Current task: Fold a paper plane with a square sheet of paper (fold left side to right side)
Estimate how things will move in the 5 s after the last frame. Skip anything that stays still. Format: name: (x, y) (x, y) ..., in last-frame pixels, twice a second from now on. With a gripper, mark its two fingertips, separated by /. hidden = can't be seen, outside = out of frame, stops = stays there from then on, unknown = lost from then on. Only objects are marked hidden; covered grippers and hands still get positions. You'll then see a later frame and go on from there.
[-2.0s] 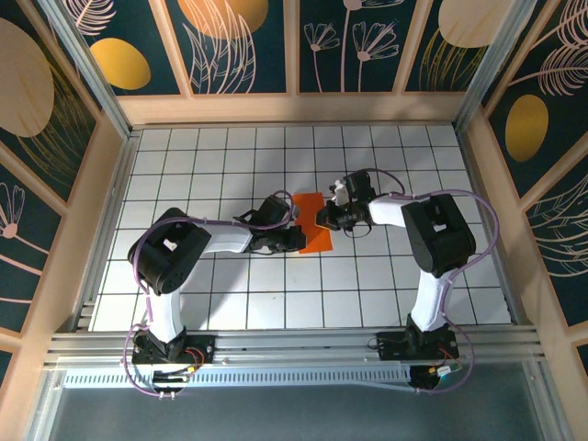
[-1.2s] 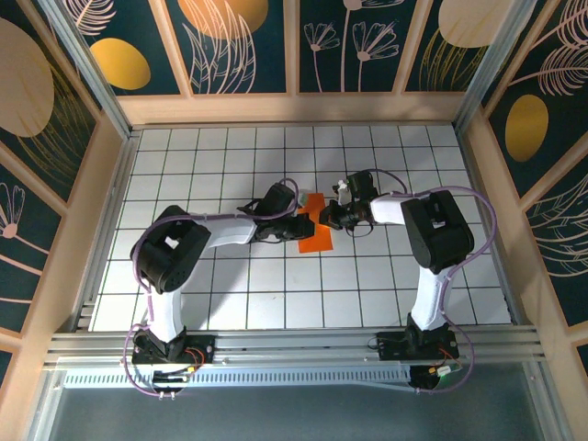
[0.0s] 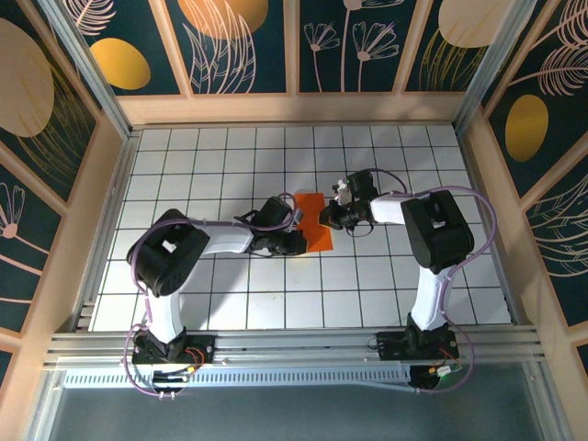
orange paper sheet: (312, 222) (313, 222) (313, 223) (311, 223) (309, 222) (308, 221) (308, 217) (316, 193) (326, 164) (315, 172) (315, 175)
robot's left gripper: (305, 249)/(305, 249) (289, 228)/(298, 226) (298, 224)/(304, 222) (298, 224)/(298, 224) (296, 222)/(296, 222) (295, 223)/(295, 222) (287, 226)/(295, 223) (266, 206)/(285, 199) (280, 193)/(288, 188) (306, 197)/(311, 192) (308, 194)/(309, 192)
robot's right gripper: (319, 223)/(319, 223) (323, 197)/(335, 202) (337, 209)/(353, 216) (329, 210)/(342, 214) (312, 211)/(325, 216) (306, 215)/(314, 218) (309, 217)/(310, 217) (323, 184)/(323, 184) (337, 163)/(337, 163) (324, 171)/(324, 171) (324, 171)/(324, 172)

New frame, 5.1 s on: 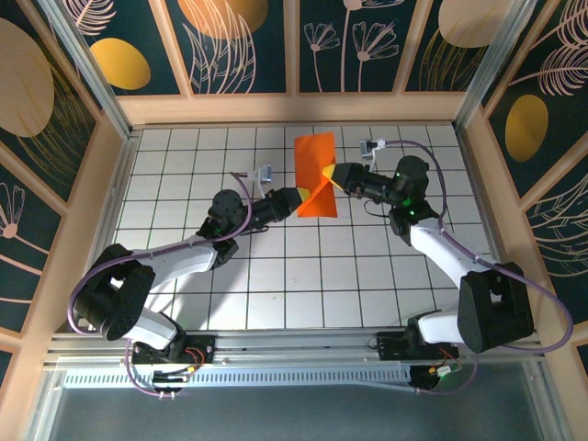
orange paper sheet: (315, 175) (295, 182) (277, 189) (272, 207) (273, 233) (284, 238) stops
robot's left gripper: (308, 194)/(309, 193) (298, 195)/(298, 195) (274, 202)/(274, 202) (267, 230)/(267, 230) (277, 245)/(278, 245) (289, 250)/(302, 252) (294, 232)/(313, 231) (251, 223)/(267, 215) (243, 229)/(259, 219) (244, 230)/(258, 221) (257, 242)/(268, 236)
robot's right gripper: (324, 171)/(325, 173) (339, 166)/(352, 169) (359, 171)/(389, 177) (366, 175)/(397, 181) (366, 178)/(397, 185) (363, 182)/(393, 187) (355, 190)/(379, 194) (324, 216)/(327, 217) (302, 239)/(302, 239) stops

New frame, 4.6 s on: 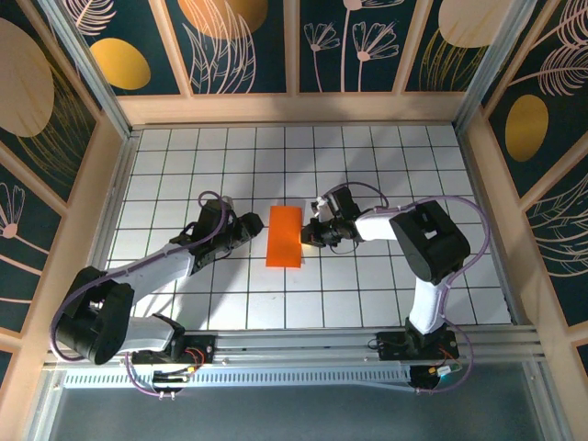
robot's left gripper: (245, 232)/(259, 223) (262, 243)/(273, 237) (268, 241)/(279, 236) (274, 242)/(283, 238) (274, 242)/(283, 237) (273, 247)/(279, 243) (277, 244)/(277, 244) (280, 240)/(280, 240) stops
robot's right gripper: (300, 241)/(300, 241) (303, 241)/(303, 241) (304, 240)/(304, 240) (306, 238)/(306, 238) (306, 238)/(306, 238) (306, 238)/(306, 238) (308, 235)/(310, 235) (302, 242)/(318, 234) (292, 267)/(309, 248) (285, 267)/(300, 248) (289, 251)/(290, 250)

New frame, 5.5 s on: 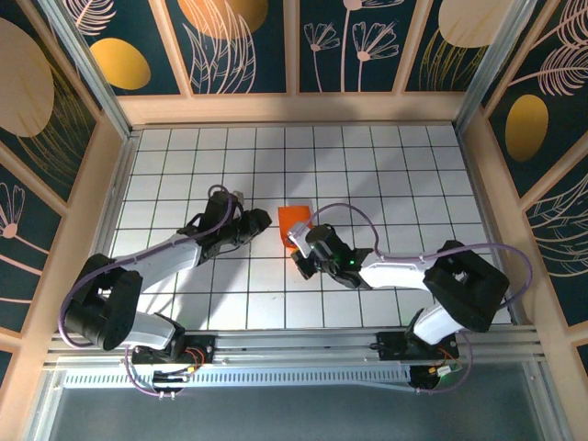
robot's left gripper: (261, 227)/(269, 221) (288, 223)/(292, 221) (291, 231)/(293, 231) (291, 231)/(292, 231) (292, 231)/(292, 231) (292, 231)/(292, 231) (292, 231)/(292, 231) (292, 231)/(292, 231) (292, 231)/(293, 230) (287, 222)/(290, 221) (289, 243)/(289, 243)
robot's right gripper: (295, 253)/(295, 253) (293, 262)/(293, 262) (297, 263)/(297, 263) (304, 257)/(304, 257) (309, 253)/(309, 253) stops

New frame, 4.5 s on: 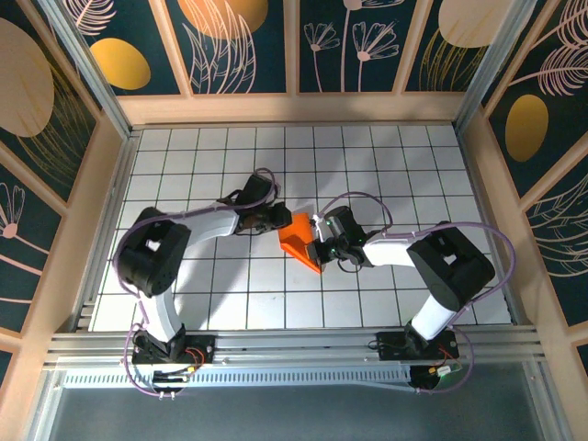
robot's left gripper: (287, 222)/(289, 221) (290, 243)/(290, 243) (300, 248)/(300, 248) (298, 250)/(298, 250) stops
robot's right gripper: (309, 252)/(309, 252) (308, 251)/(308, 251) (308, 251)/(308, 251) (307, 250)/(308, 250) (307, 250)/(307, 250) (307, 248)/(309, 247) (315, 236)/(319, 235) (311, 261)/(311, 261) (311, 266)/(311, 266) stops

